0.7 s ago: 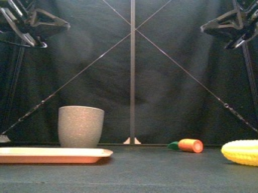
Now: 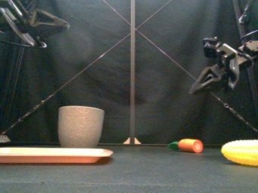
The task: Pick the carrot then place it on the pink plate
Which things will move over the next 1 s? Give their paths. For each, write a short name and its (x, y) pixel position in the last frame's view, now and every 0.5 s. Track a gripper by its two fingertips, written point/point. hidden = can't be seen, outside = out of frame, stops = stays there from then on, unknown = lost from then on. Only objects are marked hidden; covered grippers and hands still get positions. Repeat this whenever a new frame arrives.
right gripper: (191, 93)/(190, 92) (190, 117)/(185, 111) (186, 136)/(176, 129)

